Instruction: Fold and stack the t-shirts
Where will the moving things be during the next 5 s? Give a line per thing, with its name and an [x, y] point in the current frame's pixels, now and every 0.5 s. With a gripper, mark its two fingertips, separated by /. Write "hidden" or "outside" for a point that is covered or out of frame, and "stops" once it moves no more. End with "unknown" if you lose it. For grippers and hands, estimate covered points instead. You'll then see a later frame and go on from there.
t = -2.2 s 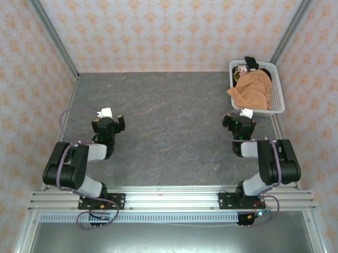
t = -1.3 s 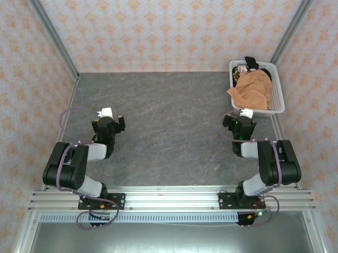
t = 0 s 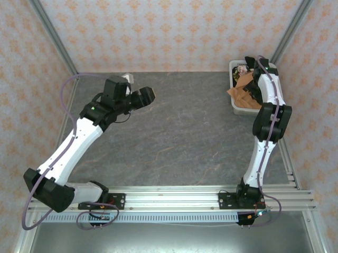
orange printed t-shirt: [252, 91] [252, 92] [210, 93] [173, 101] [148, 116] [150, 117] [153, 119] [146, 122] [144, 123] [144, 123] [148, 123]
robot's left gripper: [138, 99]/[152, 94] [134, 102]/[147, 97] [124, 105]/[137, 99] [114, 111]/[129, 105] [131, 138]/[145, 133] [137, 140]/[147, 133] [135, 134]/[136, 133] [120, 105]/[120, 105] [124, 128]/[136, 124] [133, 158]/[148, 154] [137, 160]/[140, 160]
robot's right gripper: [249, 93]/[259, 102] [263, 80]/[263, 80] [256, 17]/[256, 17] [158, 109]/[169, 112] [180, 104]/[192, 109] [173, 124]/[175, 124] [189, 127]/[189, 127] [160, 149]/[167, 148] [175, 109]/[186, 112] [179, 102]/[189, 104] [186, 104]/[186, 104]

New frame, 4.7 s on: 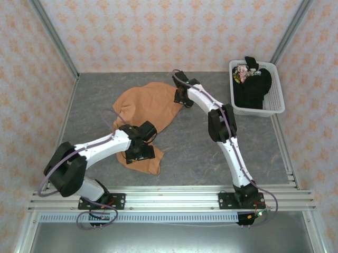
orange printed t-shirt: [144, 123] [151, 122] [155, 121] [157, 119] [160, 117] [153, 127] [147, 133] [151, 128] [160, 118] stops
robot's left gripper: [135, 160]/[149, 157] [134, 157]/[134, 157] [119, 139]/[119, 139] [96, 97]/[96, 97] [75, 70]/[75, 70] [111, 62]/[122, 54] [110, 120]/[121, 114] [120, 145]/[128, 141] [136, 128]/[147, 124] [113, 154]/[125, 147] [122, 163]/[126, 161]
robot's right gripper: [179, 101]/[187, 103] [192, 109]/[192, 109] [205, 110]/[205, 110] [219, 79]/[219, 79] [239, 68]/[239, 68] [204, 62]/[214, 69] [197, 109]/[205, 113] [191, 138]/[197, 141] [204, 116]/[210, 120] [205, 120]/[217, 126] [208, 138]/[221, 145]

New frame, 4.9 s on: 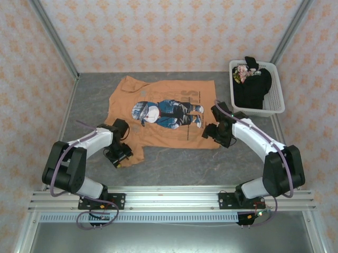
orange printed t-shirt: [160, 117] [160, 118] [160, 118] [159, 109] [148, 98] [138, 117] [143, 86] [150, 71] [158, 93] [164, 115] [167, 125]
robot's left gripper: [121, 164]/[128, 159] [125, 157]/[125, 156] [126, 155]/[126, 155] [127, 133]/[127, 133] [95, 86]/[95, 86] [63, 62]/[63, 62] [89, 36]/[89, 36] [79, 45]/[79, 45] [126, 154]/[126, 154] [123, 165]/[123, 165] [127, 164]/[127, 164]
robot's right gripper: [207, 137]/[220, 143] [210, 142]/[221, 149] [209, 147]/[218, 154] [206, 123]/[206, 123] [213, 78]/[213, 78] [214, 75]/[214, 75] [206, 48]/[206, 48] [227, 29]/[227, 29] [220, 130]/[220, 130] [227, 149]/[227, 149] [230, 152]/[230, 152]

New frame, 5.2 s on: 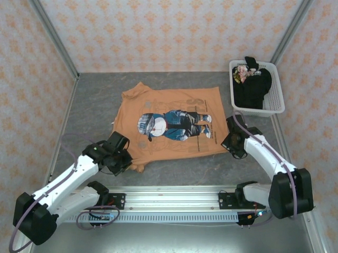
robot's left gripper: [129, 165]/[129, 165] [125, 161]/[138, 151] [119, 149]/[127, 144] [117, 132]/[124, 128] [107, 132]/[120, 125] [111, 157]/[119, 152] [123, 155]/[123, 155] [122, 168]/[122, 168] [126, 174]/[126, 174] [133, 176]/[133, 176] [136, 147]/[136, 147]
robot's right gripper: [231, 149]/[231, 149] [233, 149]/[235, 150] [227, 140]/[234, 145] [215, 137]/[221, 140] [212, 130]/[220, 135] [214, 136]/[222, 142] [220, 146]/[228, 152] [222, 154]/[227, 159] [224, 157]/[224, 157] [230, 161]/[230, 161] [228, 154]/[228, 154]

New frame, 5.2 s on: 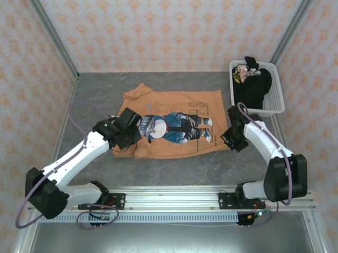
orange printed t-shirt: [169, 123] [170, 120] [170, 118] [170, 117] [170, 116] [170, 116] [170, 116] [167, 126] [165, 133] stops
robot's left gripper: [134, 138]/[134, 138] [133, 119]/[133, 119] [133, 112]/[133, 112] [128, 111]/[128, 111] [126, 110]/[128, 110] [112, 130]/[122, 124] [123, 135]/[126, 133] [116, 145]/[118, 144] [105, 152]/[111, 147] [128, 146]/[137, 137] [134, 144]/[140, 138]
robot's right gripper: [229, 147]/[229, 147] [231, 138]/[231, 138] [229, 134]/[229, 134] [228, 129]/[228, 129] [225, 123]/[227, 125] [225, 122]/[234, 129] [224, 135]/[229, 138] [224, 141]/[228, 144] [221, 153]/[230, 158] [204, 126]/[214, 135] [202, 125]/[212, 134]

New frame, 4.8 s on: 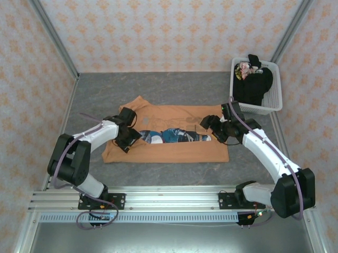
robot's left gripper: [130, 148]/[137, 140] [140, 135]/[145, 130] [144, 126]/[149, 121] [130, 134]/[133, 131] [118, 142]/[121, 139] [111, 138]/[116, 135] [124, 129]/[126, 127] [126, 124]/[128, 122] [128, 135]/[131, 132] [121, 148]/[124, 145] [108, 112]/[114, 105]
robot's right gripper: [202, 125]/[212, 134] [203, 125]/[212, 134] [203, 126]/[213, 135] [220, 140]/[222, 141] [227, 142]/[227, 142] [227, 139]/[228, 140] [217, 139]/[219, 141] [216, 138]/[218, 140] [213, 145]/[217, 147] [208, 152]/[214, 155] [203, 124]/[212, 129]

